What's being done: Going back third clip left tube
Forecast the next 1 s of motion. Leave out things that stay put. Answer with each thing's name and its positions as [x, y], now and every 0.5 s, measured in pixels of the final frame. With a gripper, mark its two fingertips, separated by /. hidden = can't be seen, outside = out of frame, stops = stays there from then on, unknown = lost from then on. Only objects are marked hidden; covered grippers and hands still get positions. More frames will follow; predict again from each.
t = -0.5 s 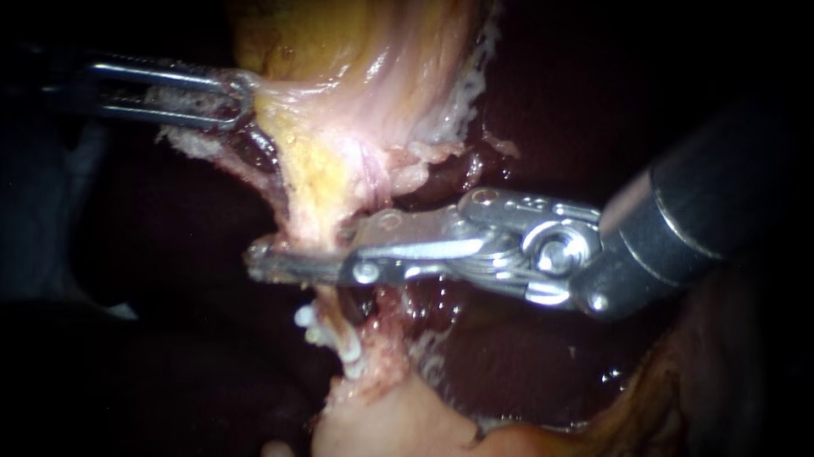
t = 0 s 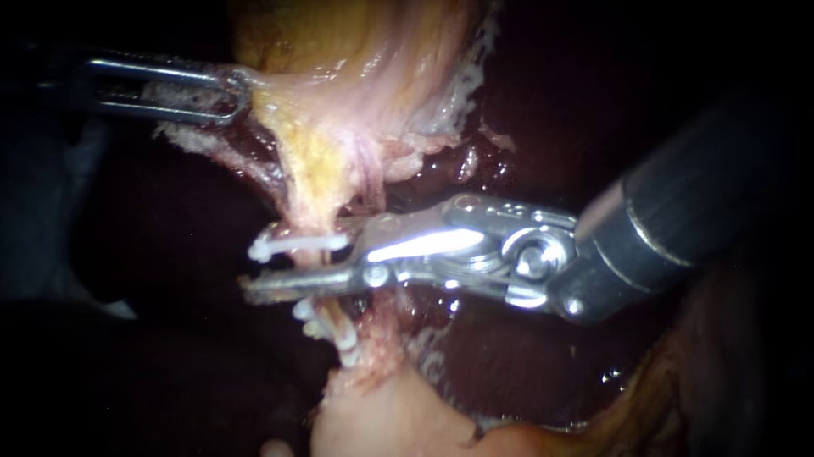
white plastic surgical clip: [298, 245] [298, 227] [296, 227]
right gripper: [268, 232]/[243, 292] [337, 206]/[309, 275] [459, 225]/[458, 308]

